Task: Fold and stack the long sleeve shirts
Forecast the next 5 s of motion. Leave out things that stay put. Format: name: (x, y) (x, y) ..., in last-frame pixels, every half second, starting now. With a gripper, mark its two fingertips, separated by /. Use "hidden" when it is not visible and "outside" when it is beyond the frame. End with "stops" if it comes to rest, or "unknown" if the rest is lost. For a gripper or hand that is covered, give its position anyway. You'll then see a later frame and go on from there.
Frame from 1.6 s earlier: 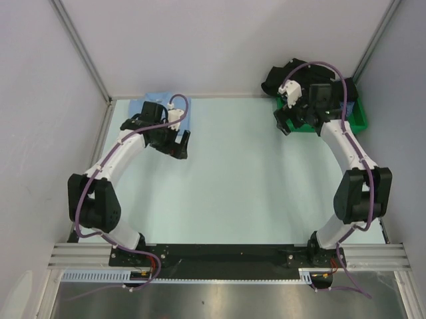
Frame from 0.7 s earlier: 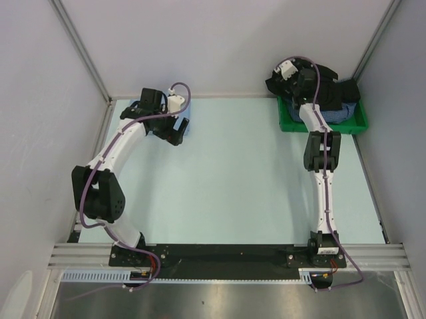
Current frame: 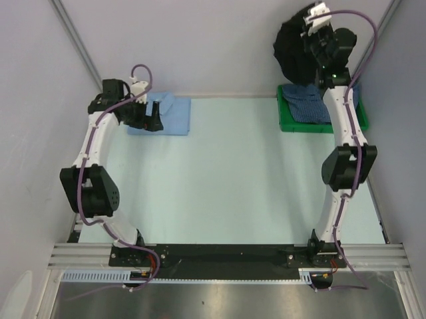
black long sleeve shirt: (303, 48) (268, 104) (233, 160) (225, 173) (224, 168) (219, 149) (216, 140) (223, 164) (228, 182) (228, 182) (233, 180)
robot's left gripper: (145, 124)/(163, 128) (140, 128)/(158, 134) (156, 160)/(167, 172) (205, 172)/(212, 187) (196, 185)/(196, 185) (175, 117)/(175, 117) (159, 82)/(159, 82) (237, 98)/(238, 100) (178, 160)/(186, 174) (174, 177)/(181, 187) (182, 165)/(182, 165)
robot's right gripper: (301, 26)/(302, 25) (244, 42)/(252, 38) (267, 154)/(283, 145) (255, 151)/(267, 146) (254, 160)/(254, 160) (254, 123)/(254, 123) (239, 123)/(239, 123) (284, 137)/(284, 137) (282, 164)/(296, 151) (245, 184)/(250, 171) (269, 180)/(269, 180)

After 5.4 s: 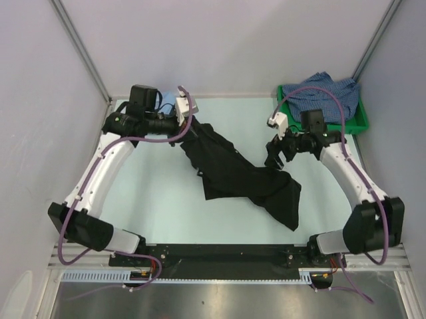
black long sleeve shirt: (242, 175) (236, 178) (227, 183) (225, 185) (225, 185) (225, 185) (225, 185) (225, 185) (226, 183) stops
robot's left gripper: (197, 136)/(197, 136) (202, 173)/(202, 173) (177, 208)/(174, 221) (182, 194)/(183, 205) (175, 199)/(177, 211) (170, 201)/(173, 212) (176, 195)/(179, 206) (198, 193)/(201, 199) (199, 185)/(199, 185) (198, 180)/(198, 180) (196, 176)/(196, 176)
robot's right gripper: (264, 164)/(274, 149) (234, 165)/(238, 146) (249, 197)/(248, 189) (265, 196)/(265, 190) (235, 173)/(236, 168) (235, 178)/(235, 178) (240, 161)/(241, 157) (242, 167)/(243, 162) (238, 171)/(242, 154) (220, 177)/(218, 158) (213, 183)/(211, 177)

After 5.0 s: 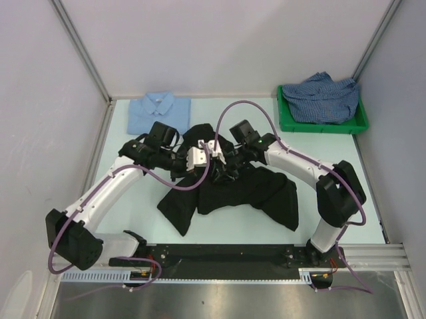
black long sleeve shirt: (228, 181) (245, 172) (259, 173) (260, 174) (263, 173) (268, 170) (255, 145) (249, 117) (275, 142) (257, 181) (236, 210)
robot's left gripper: (196, 175)/(196, 175) (220, 177)/(220, 177) (200, 145)/(205, 159) (186, 150)/(193, 167) (187, 156)/(193, 176) (191, 155)/(192, 157) (173, 98)/(173, 98) (146, 69)/(146, 69) (95, 92)/(95, 92) (118, 84)/(118, 84) (165, 163)/(165, 163)
robot's right gripper: (213, 183)/(212, 179) (229, 140)/(229, 140) (294, 141)/(294, 141) (298, 142)/(298, 142) (298, 134)/(298, 134) (303, 125)/(303, 125) (312, 87)/(312, 87) (326, 45)/(326, 45) (411, 78)/(411, 78) (358, 48)/(358, 48) (280, 135)/(280, 135)

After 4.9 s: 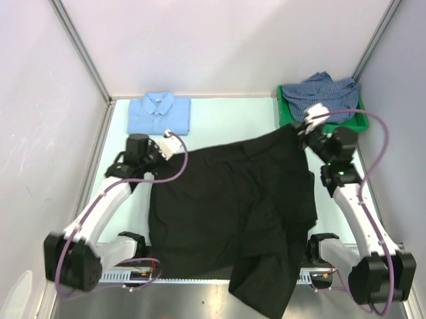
black long sleeve shirt: (236, 211) (233, 207) (232, 206) (232, 206) (232, 206) (231, 206) (230, 205) (230, 204) (230, 200) stops
robot's left gripper: (160, 158)/(160, 158) (168, 144)/(168, 144) (162, 141)/(163, 142) (157, 137)/(167, 147) (154, 136)/(168, 148) (152, 139)/(166, 151) (157, 133)/(169, 145) (166, 126)/(170, 139) (163, 134)/(163, 134) (162, 133)/(166, 141) (193, 152)/(196, 158)
robot's right gripper: (290, 124)/(290, 124) (274, 131)/(274, 131) (283, 129)/(300, 119) (294, 198)/(301, 186) (287, 234)/(287, 213) (293, 226)/(294, 217) (291, 196)/(291, 196) (289, 135)/(289, 135) (303, 104)/(303, 104) (304, 94)/(304, 94) (301, 94)/(301, 94)

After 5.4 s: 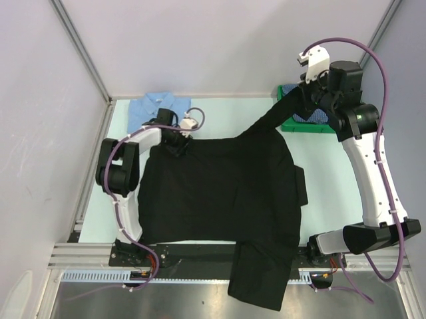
black long sleeve shirt: (228, 199) (228, 200) (228, 200) (228, 202) (227, 205) (227, 208) (226, 211) (225, 212) (225, 212) (224, 213) (220, 212)
robot's left gripper: (180, 150)/(185, 155) (139, 127)/(148, 135) (168, 133)/(168, 146) (182, 138)/(179, 151) (172, 147)/(169, 155) (165, 166)/(165, 168) (162, 169)/(161, 173) (148, 157)/(148, 164) (154, 137)/(157, 145) (140, 165)/(142, 170) (134, 149)/(138, 157)
robot's right gripper: (304, 92)/(304, 92) (303, 91)/(303, 91) (300, 94)/(300, 94) (294, 102)/(294, 102) (298, 109)/(298, 109) (300, 132)/(300, 132) (293, 163)/(293, 163) (287, 169)/(287, 169) (272, 150)/(272, 150) (268, 154)/(268, 154) (267, 150)/(267, 150)

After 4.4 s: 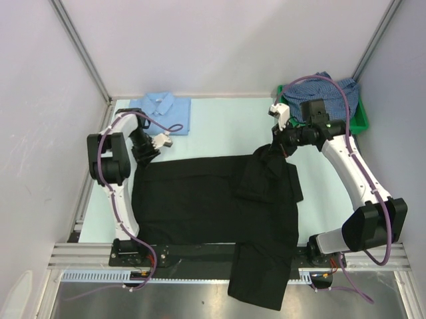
black long sleeve shirt: (224, 213) (221, 212) (218, 212) (218, 212) (218, 212) (220, 210) (221, 207) (218, 204) stops
robot's left gripper: (142, 165)/(144, 170) (134, 150)/(138, 157) (133, 159)/(136, 165) (130, 167)/(131, 169) (117, 156)/(124, 161) (149, 162)/(151, 167) (153, 147)/(155, 150) (151, 117)/(164, 133) (168, 154)/(177, 176) (197, 200)/(194, 221) (227, 226)/(221, 246)
robot's right gripper: (268, 153)/(268, 153) (268, 151)/(268, 151) (258, 148)/(258, 148) (258, 161)/(258, 161) (259, 161)/(259, 161) (266, 161)/(266, 161) (274, 156)/(274, 156) (247, 169)/(247, 169) (223, 211)/(224, 206) (226, 178)/(228, 177) (246, 184)/(247, 184)

